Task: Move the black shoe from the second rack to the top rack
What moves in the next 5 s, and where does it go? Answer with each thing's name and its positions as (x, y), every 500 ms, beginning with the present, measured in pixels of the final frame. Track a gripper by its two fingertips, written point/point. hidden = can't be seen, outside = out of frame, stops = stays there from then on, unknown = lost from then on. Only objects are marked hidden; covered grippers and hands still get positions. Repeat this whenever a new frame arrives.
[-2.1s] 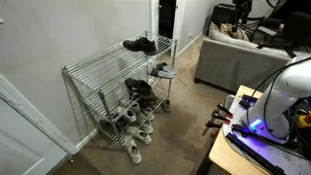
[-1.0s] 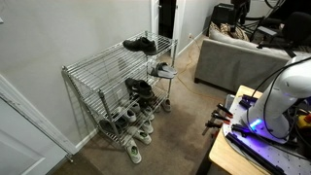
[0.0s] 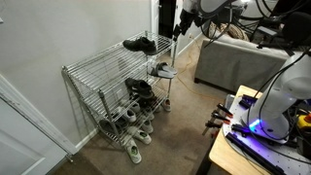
gripper: (183, 35)/(175, 40) (181, 37)/(173, 42) (179, 37)/(171, 43) (171, 52)/(164, 58) (164, 62)/(155, 65) (161, 67)/(153, 69) (160, 67)/(152, 68) (158, 77)/(151, 80) (155, 84)/(149, 88) (149, 82)/(143, 86) (150, 80)/(144, 85)

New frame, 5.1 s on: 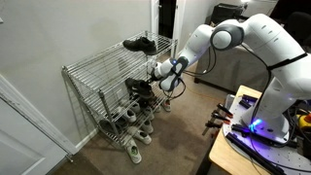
black sneaker: (139, 88) (139, 88) (138, 88) (136, 91) (143, 89) (150, 87) (155, 82) (159, 79) (166, 76) (167, 72) (165, 68)
gripper: (151, 81)/(145, 85) (151, 85)/(145, 89) (149, 87)/(146, 89) (146, 88)/(145, 88) (142, 85)/(141, 85) (158, 83)/(158, 84) (163, 78)/(162, 79) (168, 75)/(167, 75) (174, 71)/(173, 71) (175, 64)/(175, 65) (174, 59)/(173, 60)

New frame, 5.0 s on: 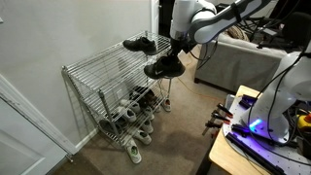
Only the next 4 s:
black sneaker: (165, 68) (156, 62) (147, 57) (139, 53) (133, 50) (131, 49) (134, 51) stops
gripper: (174, 59)/(173, 60) (172, 54)/(171, 55) (162, 46)/(161, 47) (152, 48)/(151, 48) (146, 48)/(145, 48) (143, 44)/(142, 45) (146, 45)/(142, 46) (144, 47)/(135, 47) (146, 36)/(136, 35)

